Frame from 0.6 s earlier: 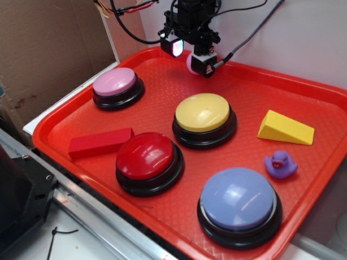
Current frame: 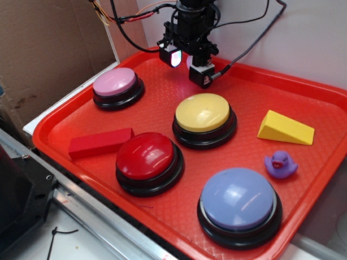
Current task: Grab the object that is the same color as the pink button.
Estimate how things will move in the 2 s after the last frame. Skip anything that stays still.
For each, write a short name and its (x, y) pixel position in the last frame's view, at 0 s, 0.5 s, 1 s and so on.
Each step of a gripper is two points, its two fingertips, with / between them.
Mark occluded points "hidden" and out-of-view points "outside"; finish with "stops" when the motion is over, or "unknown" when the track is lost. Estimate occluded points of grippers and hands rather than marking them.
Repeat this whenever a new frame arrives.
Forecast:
robot's right gripper: (175, 66)/(200, 81) (174, 69)/(199, 86) (178, 71)/(200, 85) (181, 75)/(196, 85) (164, 73)/(177, 81)

